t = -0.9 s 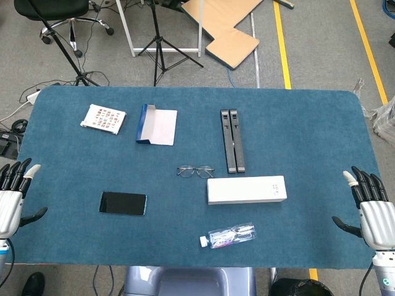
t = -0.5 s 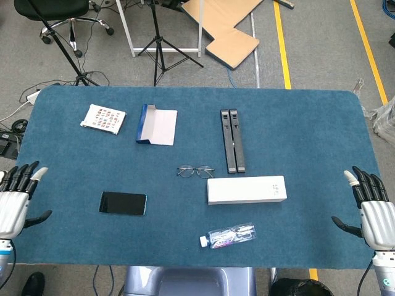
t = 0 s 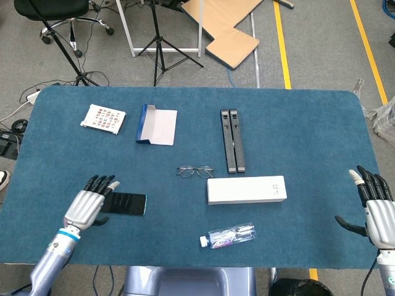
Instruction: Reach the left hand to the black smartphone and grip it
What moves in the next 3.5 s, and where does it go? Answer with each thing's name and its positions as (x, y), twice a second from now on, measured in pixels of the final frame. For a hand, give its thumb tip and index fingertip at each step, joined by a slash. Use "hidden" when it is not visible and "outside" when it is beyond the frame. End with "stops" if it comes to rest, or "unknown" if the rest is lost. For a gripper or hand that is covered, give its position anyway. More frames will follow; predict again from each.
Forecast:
left robot hand: (109, 218)/(119, 183) (123, 216)/(136, 184) (125, 216)/(138, 184) (125, 216)/(138, 187) (120, 216)/(134, 197) (124, 205)/(136, 189) (117, 190)/(123, 164) (72, 192)/(68, 151)
right robot hand: (335, 216)/(349, 170) (335, 217)/(349, 171) (335, 217)/(349, 171) (334, 217)/(347, 171) (333, 218)/(346, 171) (332, 218)/(344, 172) stops

